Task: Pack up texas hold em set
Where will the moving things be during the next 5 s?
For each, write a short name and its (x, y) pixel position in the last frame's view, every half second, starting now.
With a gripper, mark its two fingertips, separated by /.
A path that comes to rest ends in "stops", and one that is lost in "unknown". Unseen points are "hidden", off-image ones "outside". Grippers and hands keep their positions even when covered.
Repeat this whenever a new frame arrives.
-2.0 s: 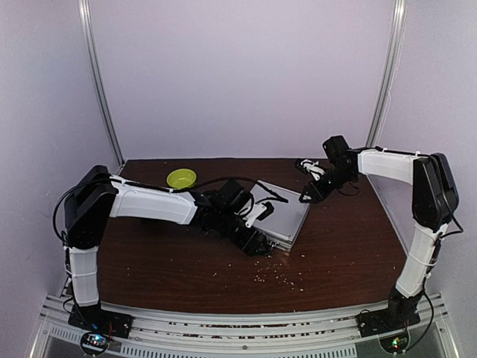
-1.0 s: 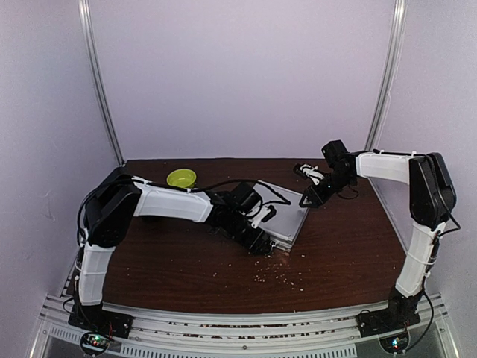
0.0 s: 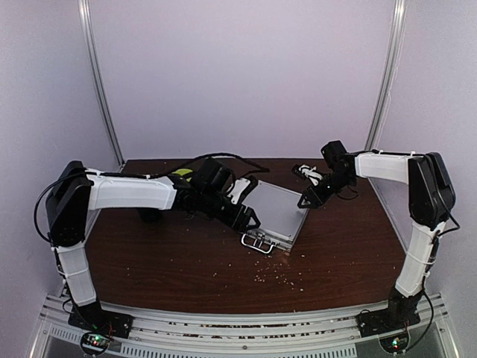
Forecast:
silver aluminum poker case: (273, 214) (274, 214) (278, 212) (280, 211) stops
left gripper: (256, 228)/(260, 225) (257, 242)/(262, 237) (264, 242)/(269, 238) (259, 252)/(264, 248) (263, 249)/(267, 245) (266, 246)/(270, 242) (269, 243)/(273, 239) (267, 243)/(271, 239) (265, 244)/(269, 239) (268, 243)/(272, 238) (271, 243)/(275, 238)
right gripper: (297, 205)/(300, 208) (298, 207)/(301, 210) (298, 207)/(301, 210) (297, 208)/(300, 211) (294, 219)/(297, 222) (290, 229)/(293, 232) (286, 238)/(290, 241) (285, 234)/(288, 237) (283, 230)/(287, 233) (294, 219)/(297, 222) (306, 209)/(309, 213)

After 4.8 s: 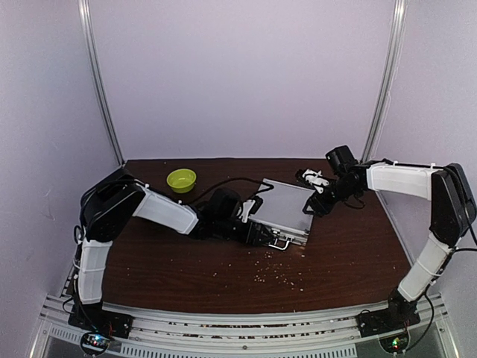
left gripper: (271, 242)/(275, 238) (270, 243)/(274, 239) (272, 238)/(276, 234) (278, 230)/(281, 226) (278, 239)/(281, 235) (281, 248)/(285, 244) (286, 251)/(291, 246) (282, 247)/(286, 242) (279, 246)/(283, 242) (286, 245)/(290, 240) (288, 244)/(293, 239)
right gripper: (303, 211)/(306, 214) (308, 208)/(311, 212) (308, 208)/(311, 212) (306, 210)/(309, 213) (308, 206)/(311, 209) (314, 191)/(317, 194) (312, 189)/(315, 192) (312, 193)/(315, 196) stops

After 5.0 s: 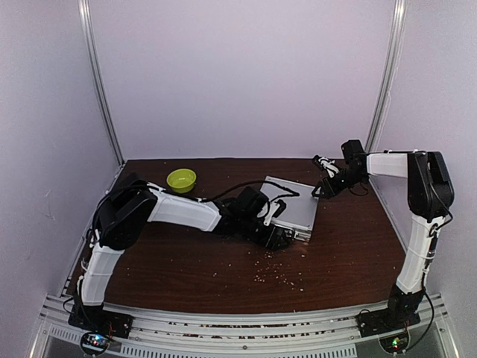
silver aluminum poker case: (285, 207) (280, 210) (280, 210) (280, 210) (280, 210) (273, 212) (266, 216) (259, 221) (252, 225) stops
left gripper: (288, 245)/(292, 240) (300, 225)/(303, 222) (260, 190)/(264, 185) (248, 188)/(252, 184) (256, 211)/(260, 207) (255, 219)/(258, 215) stops
right gripper: (312, 194)/(315, 197) (309, 196)/(312, 199) (317, 194)/(320, 197) (315, 198)/(318, 201) (304, 206)/(307, 209) (297, 210)/(300, 213) (291, 221)/(294, 224) (286, 232)/(289, 235) (280, 242)/(284, 245) (277, 245)/(280, 248) (274, 245)/(277, 248)

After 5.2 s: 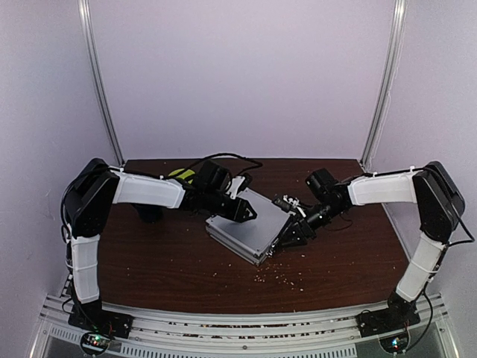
left gripper: (253, 219)/(257, 215) (254, 219)/(257, 215) (254, 219)/(258, 215) (254, 219)/(258, 215) (255, 219)/(258, 215) (251, 217)/(255, 213) (239, 212)/(243, 207) (229, 208)/(233, 203) (226, 209)/(229, 204) stops

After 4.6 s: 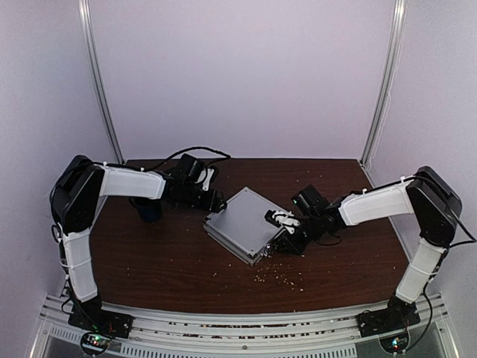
silver aluminum poker case: (247, 225) (245, 226) (243, 226) (243, 226) (243, 226) (240, 226) (237, 226) (238, 226) (240, 227) (248, 231) (257, 235)
left gripper: (224, 210)/(227, 205) (224, 209)/(227, 205) (224, 209)/(227, 204) (224, 209)/(227, 204) (224, 209)/(227, 204) (216, 207)/(220, 203) (211, 206)/(214, 201) (212, 206)/(216, 201) (214, 207)/(218, 202) (216, 216)/(221, 211) (219, 226)/(224, 220)
right gripper: (271, 247)/(274, 251) (262, 250)/(266, 253) (255, 253)/(259, 255) (259, 254)/(263, 257) (262, 254)/(267, 259) (257, 255)/(262, 260) (248, 256)/(252, 260) (248, 238)/(250, 242) (267, 252)/(271, 255) (288, 247)/(292, 250) (310, 241)/(313, 244)

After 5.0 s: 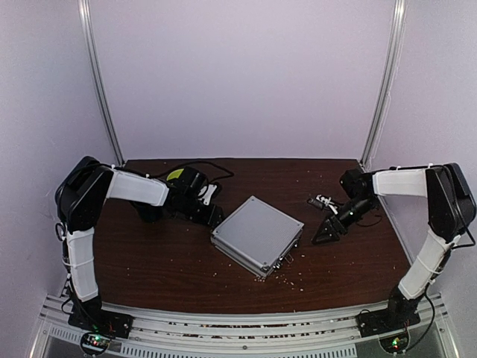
right gripper: (312, 241)/(315, 244) (295, 251)/(298, 255) (278, 261)/(281, 265) (277, 261)/(280, 266) (277, 260)/(280, 264) stops

